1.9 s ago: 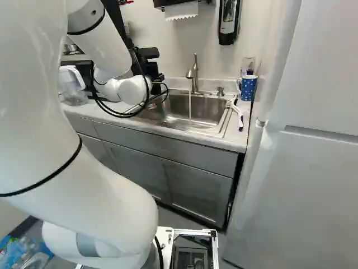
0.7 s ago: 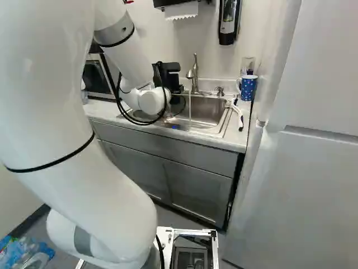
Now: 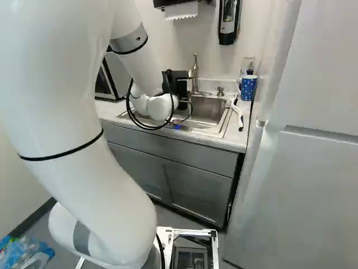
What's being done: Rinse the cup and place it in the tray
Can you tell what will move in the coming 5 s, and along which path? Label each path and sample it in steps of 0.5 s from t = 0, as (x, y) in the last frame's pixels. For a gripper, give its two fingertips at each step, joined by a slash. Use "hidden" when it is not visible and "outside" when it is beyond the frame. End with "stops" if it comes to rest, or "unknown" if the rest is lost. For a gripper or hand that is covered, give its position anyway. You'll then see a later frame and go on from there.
dark blue cup: (182, 99) (190, 104) stops
black robot gripper: (176, 94)/(190, 94) (183, 99)/(197, 100) stops

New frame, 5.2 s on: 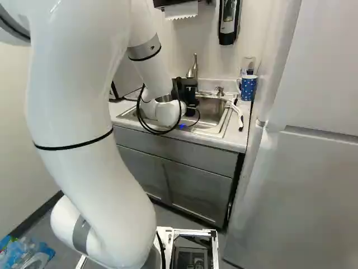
dark blue cup: (190, 105) (190, 105) (189, 105) (183, 105) (175, 103) (169, 99) (167, 94) (166, 91) (163, 85) (160, 80) (158, 77)
black robot gripper: (183, 101)/(197, 101) (183, 101)/(197, 101) (182, 101)/(196, 101) (177, 101)/(191, 101) (169, 99)/(183, 99) (162, 94)/(176, 94) (160, 90)/(174, 89) (159, 86)/(173, 85) (157, 80)/(171, 80) (153, 75)/(167, 75) (151, 72)/(165, 71)

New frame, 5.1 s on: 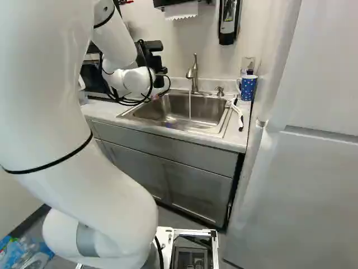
black robot gripper: (151, 71)/(165, 70) (150, 69)/(164, 68) (150, 68)/(164, 71) (151, 67)/(163, 74) (152, 66)/(162, 76) (154, 65)/(161, 77) (155, 64)/(159, 78) (157, 64)/(157, 78) (160, 64)/(156, 78) stops

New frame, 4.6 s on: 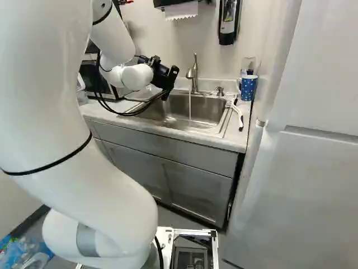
black robot gripper: (162, 65)/(155, 77) (162, 65)/(155, 77) (162, 65)/(155, 77) (159, 64)/(156, 78) (157, 64)/(157, 78) (155, 64)/(159, 77) (154, 65)/(161, 76) (152, 66)/(162, 75) (150, 67)/(164, 73) (150, 68)/(164, 71) (150, 69)/(164, 68)

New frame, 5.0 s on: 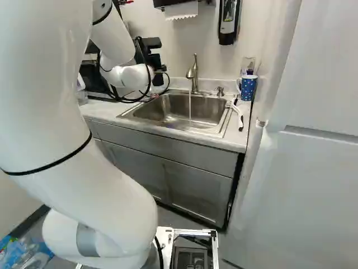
dark blue cup: (157, 75) (155, 76) (153, 78) (151, 79) (148, 83) (147, 85) stops
black robot gripper: (150, 69)/(164, 68) (148, 71)/(162, 70) (146, 73)/(160, 72) (144, 75)/(158, 74) (142, 81)/(155, 80) (141, 84)/(154, 82) (139, 83)/(155, 82) (136, 82)/(157, 80) (135, 77)/(157, 75) (134, 73)/(157, 72) (134, 71)/(156, 69)

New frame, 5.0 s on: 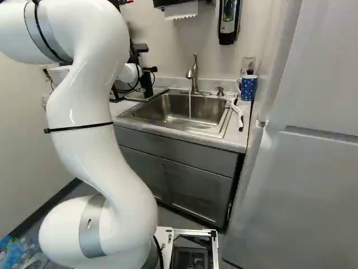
black robot gripper: (134, 71)/(156, 69) (136, 68)/(158, 66) (138, 64)/(160, 63) (142, 60)/(164, 59) (146, 55)/(168, 54) (150, 51)/(173, 50) (157, 48)/(179, 48) (164, 46)/(186, 46) (172, 46)/(194, 46) (176, 47)/(197, 48) (176, 49)/(197, 49)

